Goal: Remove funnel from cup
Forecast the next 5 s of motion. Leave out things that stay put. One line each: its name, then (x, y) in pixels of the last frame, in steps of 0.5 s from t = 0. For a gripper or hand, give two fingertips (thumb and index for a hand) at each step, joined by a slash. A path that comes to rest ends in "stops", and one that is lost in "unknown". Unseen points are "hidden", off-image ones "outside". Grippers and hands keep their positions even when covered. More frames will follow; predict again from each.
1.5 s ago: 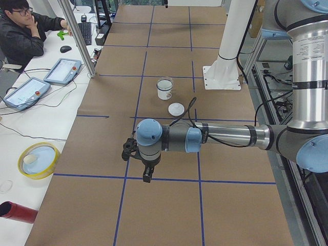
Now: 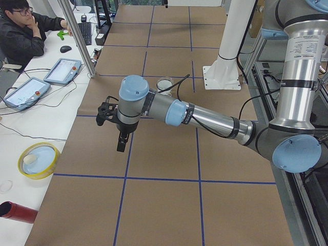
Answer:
clear glass funnel: (166, 84) (166, 84) (166, 84) (166, 84) (166, 84) (166, 84) (166, 83) (166, 80) (166, 76) (164, 74) (138, 79)
human hand on the left: (28, 22)/(33, 16) (28, 22)/(33, 16) (28, 22)/(33, 16) (28, 21)/(33, 16) (28, 21)/(33, 15) (28, 20)/(33, 14) (28, 21)/(33, 14) (28, 21)/(33, 15) (27, 21)/(32, 15) (26, 21)/(31, 16) (19, 19)/(18, 13)
human hand on the right: (69, 30)/(71, 35) (69, 30)/(71, 35) (69, 29)/(71, 34) (73, 29)/(76, 32) (81, 27)/(86, 27) stops
robot's left gripper: (119, 146)/(125, 129) (127, 120)/(133, 106) (138, 95)/(139, 84) (153, 82)/(151, 72) (161, 81)/(159, 73) (162, 81)/(161, 75) (162, 81)/(162, 77) (163, 80)/(162, 78) (165, 76)/(165, 75) (161, 66)/(161, 66) (133, 67)/(133, 67)

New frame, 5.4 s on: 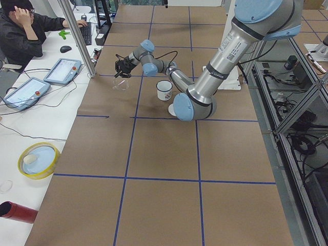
clear glass funnel: (121, 84) (118, 88) (115, 93) stops
human hand on the left: (15, 17)/(10, 12) (22, 19)/(21, 13) (29, 21)/(31, 15) (31, 22)/(34, 16) (30, 24)/(35, 18) (30, 24)/(36, 19) (30, 24)/(36, 17) (31, 23)/(35, 16) (33, 24)/(38, 18) (44, 31)/(49, 29) (53, 35)/(58, 37)
human hand on the right: (81, 26)/(87, 25) (81, 26)/(87, 25) (81, 26)/(87, 25) (80, 26)/(85, 24) (78, 25)/(83, 24) (77, 25)/(81, 23) (73, 26)/(77, 24) (70, 26)/(74, 25) (66, 27)/(69, 26) (57, 31)/(60, 32) (50, 34)/(53, 37)
robot's left gripper: (115, 79)/(115, 78) (109, 86)/(109, 85) (112, 89)/(109, 86) (119, 89)/(112, 78) (139, 88)/(135, 76) (160, 100)/(159, 88) (171, 108)/(171, 97) (174, 111)/(174, 101) (175, 111)/(175, 101) stops

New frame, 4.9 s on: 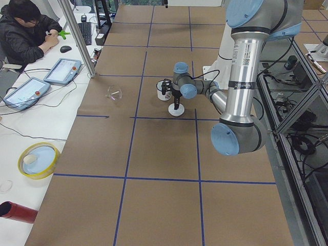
white round lid: (176, 109) (177, 109) (176, 105) (174, 95) (172, 86) (168, 85) (165, 85) stops
robot's left gripper: (176, 110)/(176, 102) (176, 109)/(176, 103) (178, 107)/(178, 103) (180, 98)/(179, 94) (171, 84)/(171, 81) (164, 83)/(164, 79) (162, 83)/(162, 79) (163, 83)/(162, 80) (163, 83)/(163, 80) stops

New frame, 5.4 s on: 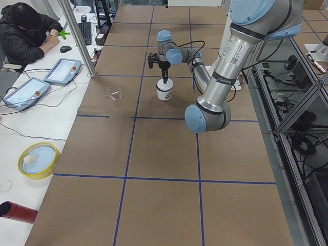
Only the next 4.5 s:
robot's left gripper: (165, 83)/(165, 80) (165, 84)/(165, 80) (165, 85)/(165, 76) (156, 91)/(159, 81) (142, 130)/(148, 117) (153, 175)/(155, 157) (157, 183)/(158, 164) (154, 180)/(156, 161) stops

